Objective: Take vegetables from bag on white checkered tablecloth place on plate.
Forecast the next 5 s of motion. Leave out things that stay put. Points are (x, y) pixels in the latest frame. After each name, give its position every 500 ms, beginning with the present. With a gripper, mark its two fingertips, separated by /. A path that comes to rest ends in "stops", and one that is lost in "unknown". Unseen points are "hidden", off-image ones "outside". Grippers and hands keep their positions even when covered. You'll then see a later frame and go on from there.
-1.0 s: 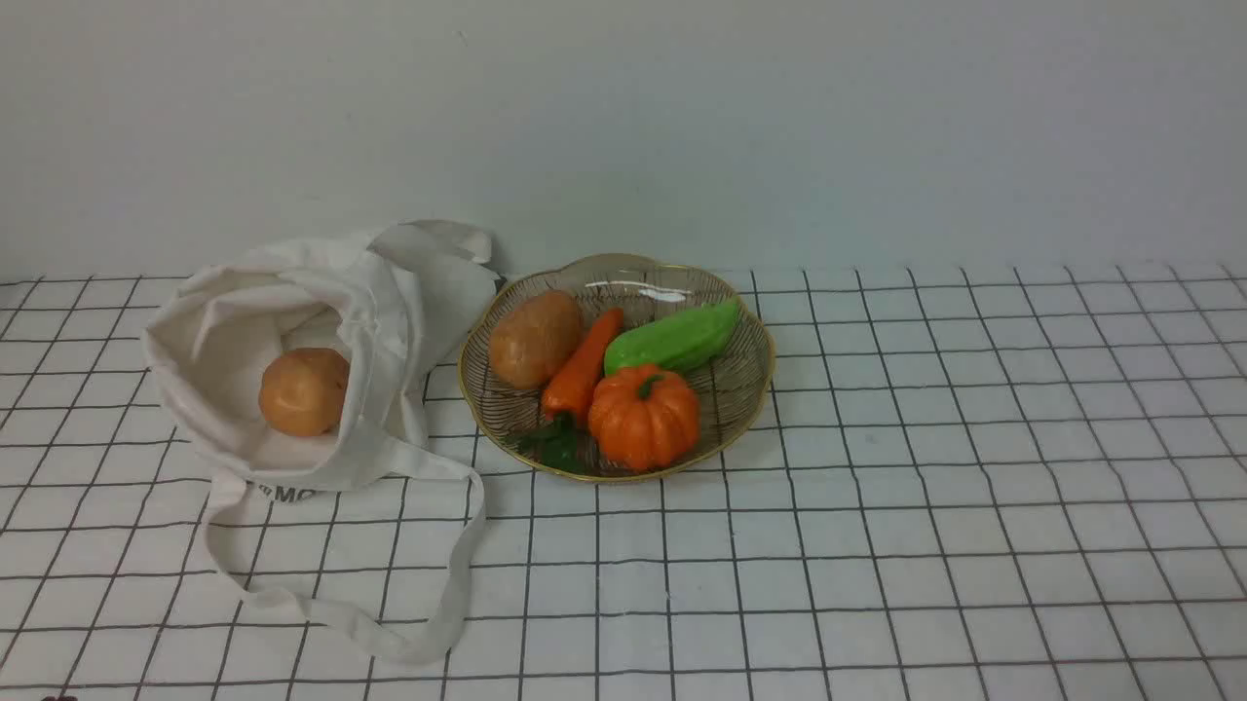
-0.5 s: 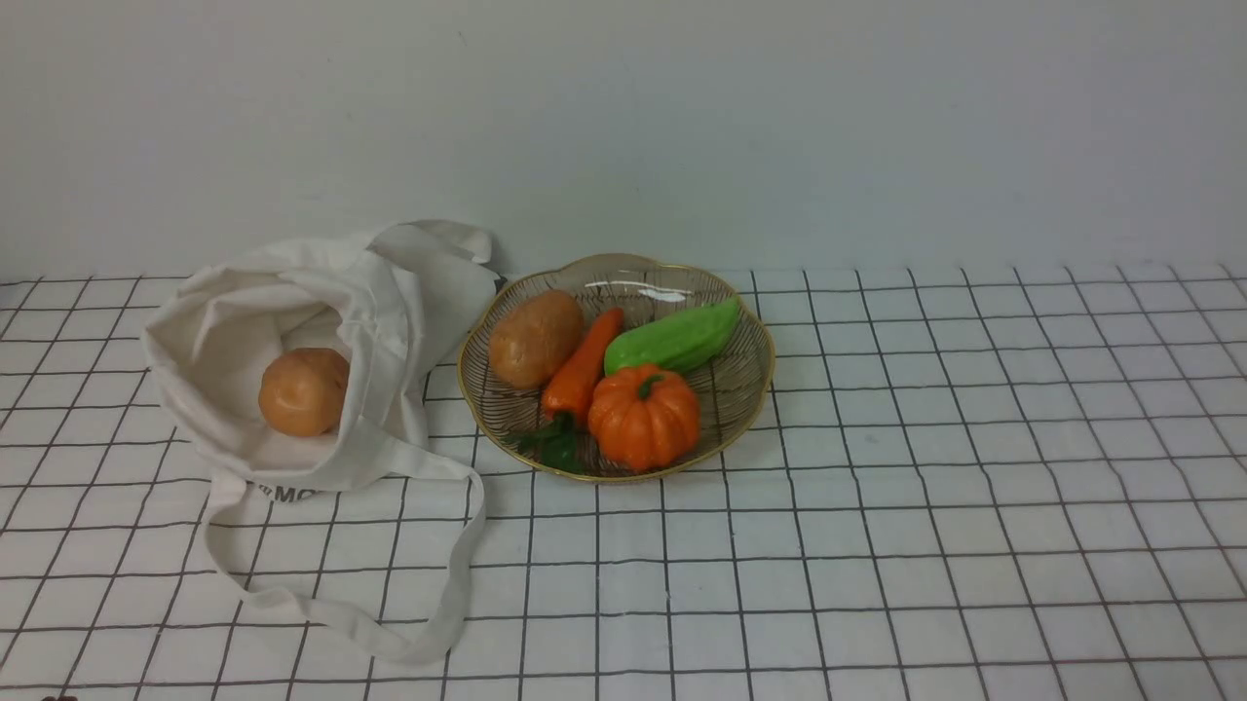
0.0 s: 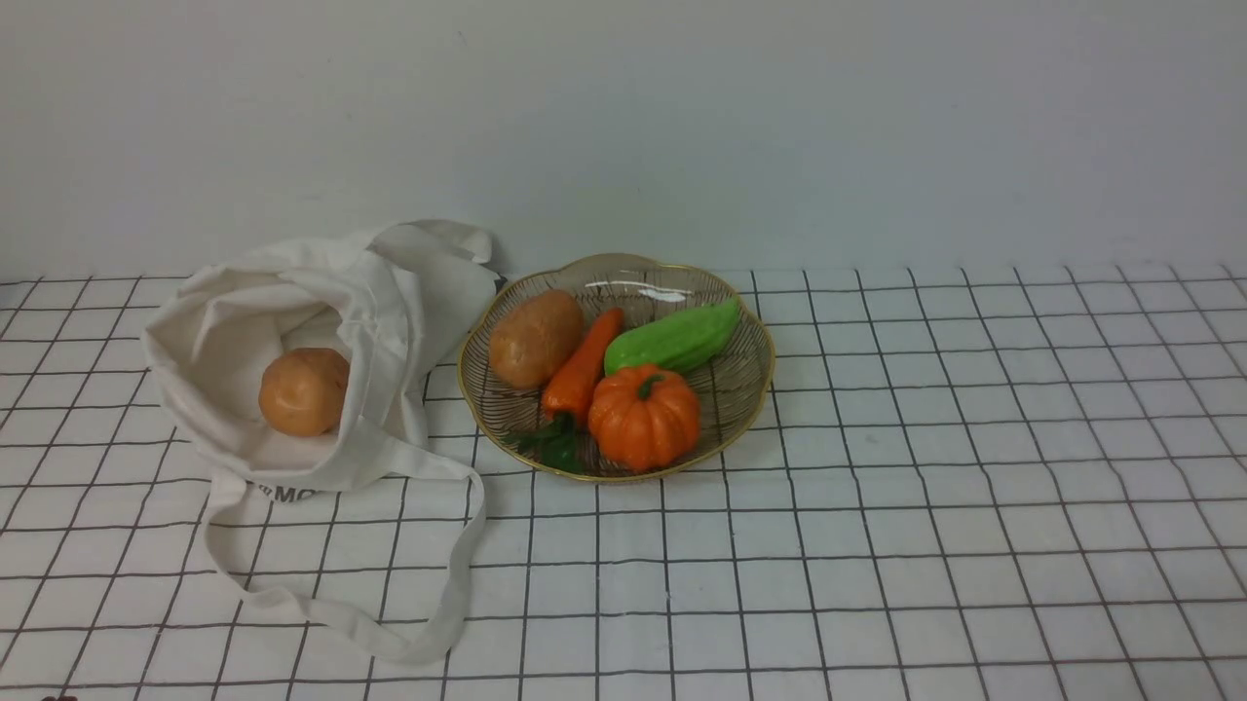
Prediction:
brown potato: (306, 391) (306, 391) (306, 391) (306, 391) (306, 391) (306, 391) (304, 393) (286, 395) (189, 378) (448, 357) (602, 339)
robot's left gripper: outside outside outside (177, 643)/(177, 643) (165, 557)/(173, 555) (222, 385)/(299, 370) (264, 398)/(339, 384) (252, 401)/(319, 390) (139, 386)/(227, 374) (388, 375)/(464, 373) (599, 318)/(660, 328)

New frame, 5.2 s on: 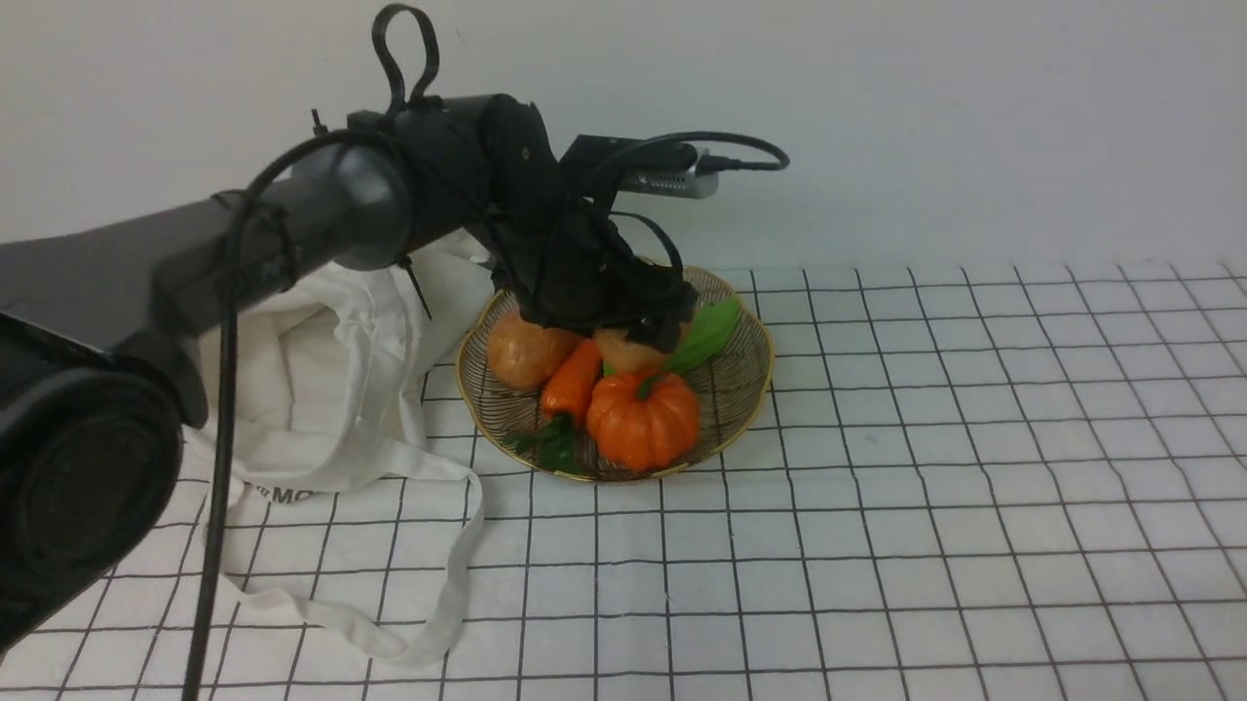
robot's left gripper: (605, 328)/(671, 340) (593, 279)/(677, 294) (421, 158)/(425, 160) (329, 582)/(329, 582) (321, 663)/(321, 663) (308, 668)/(308, 668) (70, 695)/(70, 695) outside stops

